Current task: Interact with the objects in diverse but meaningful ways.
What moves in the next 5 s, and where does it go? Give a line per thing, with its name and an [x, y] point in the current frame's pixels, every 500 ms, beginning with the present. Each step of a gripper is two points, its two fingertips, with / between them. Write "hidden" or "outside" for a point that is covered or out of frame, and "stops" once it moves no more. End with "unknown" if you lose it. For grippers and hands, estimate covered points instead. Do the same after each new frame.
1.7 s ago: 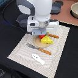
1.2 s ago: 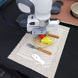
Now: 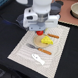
red toy tomato: [40, 32] [34, 32] [27, 31] [19, 39] [19, 45] [20, 49] [22, 50] [23, 50] [23, 49] [23, 49] hidden
gripper: [37, 31]/[43, 31] [33, 24]/[40, 23] [24, 29]/[32, 28] [15, 38]/[23, 38] [13, 45]/[22, 44] [16, 49]/[23, 47] [18, 51]/[25, 48] [16, 49]/[29, 44] [17, 49]/[31, 45] [20, 52]/[33, 47] [24, 53]/[36, 47]

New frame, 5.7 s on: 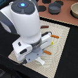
white toy fish: [38, 59] [38, 59] [38, 59] [38, 59] [38, 59] [38, 61] [40, 60] [46, 54] [49, 43] [52, 33] [53, 25]
gripper: [30, 58]/[41, 51] [31, 59]/[42, 53] [31, 59]/[41, 52] [31, 59]/[41, 53] [31, 59]/[39, 54] [32, 58]/[36, 56] [36, 58]/[39, 56] [39, 51]/[43, 49] [42, 39]/[46, 36] [44, 30]/[48, 27] [46, 22]/[48, 19]

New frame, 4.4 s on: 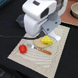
white toy fish: [51, 34] [53, 27] [53, 18] [51, 13] [48, 13] [44, 16] [40, 21] [36, 25] [33, 28] [30, 31] [28, 33]
gripper: [44, 32]/[48, 29] [45, 23]/[48, 20] [46, 16]/[47, 13] [45, 11]/[45, 8] [43, 11]/[43, 8] [39, 15]/[40, 12] [35, 20]/[35, 17] [32, 24]/[32, 21] [27, 28]/[28, 25] [24, 31]/[25, 28] [24, 33]/[25, 30]

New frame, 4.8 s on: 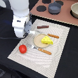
white toy fish: [29, 32] [28, 34] [28, 35] stops
gripper: [25, 32]/[25, 29] [24, 34]/[25, 32] [22, 37]/[25, 30] [23, 32]/[25, 24] [22, 27]/[26, 19] [25, 28]/[31, 21] [30, 32]/[37, 24] [34, 35]/[42, 28] [37, 37]/[46, 31] [38, 38]/[47, 32] [39, 39]/[49, 35]

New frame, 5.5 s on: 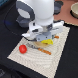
yellow cheese wedge: [47, 41] [47, 41] [47, 41] [46, 41] [47, 41] [48, 39] [50, 30] [51, 21] [47, 15] [41, 11] [36, 9]
gripper: [41, 40]/[52, 37] [41, 40]/[52, 38] [41, 40]/[51, 38] [40, 41]/[51, 39] [42, 41]/[50, 39] [44, 39]/[53, 38] [49, 30]/[58, 28] [47, 20]/[57, 18] [40, 14]/[49, 13] [35, 10]/[43, 9] [30, 8]/[38, 7]

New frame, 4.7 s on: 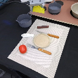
yellow cheese wedge: [39, 9] [34, 8] [29, 10] [28, 12] [27, 15] [26, 18] [25, 19] [25, 19] stops
gripper: [33, 9]/[41, 8] [29, 8]/[36, 7] [24, 10]/[31, 8] [21, 12]/[28, 10] [22, 13]/[28, 11] [22, 14]/[28, 12] [21, 15]/[29, 12] [21, 10]/[30, 8] [20, 6]/[30, 4] [20, 10]/[30, 8] [22, 13]/[29, 8]

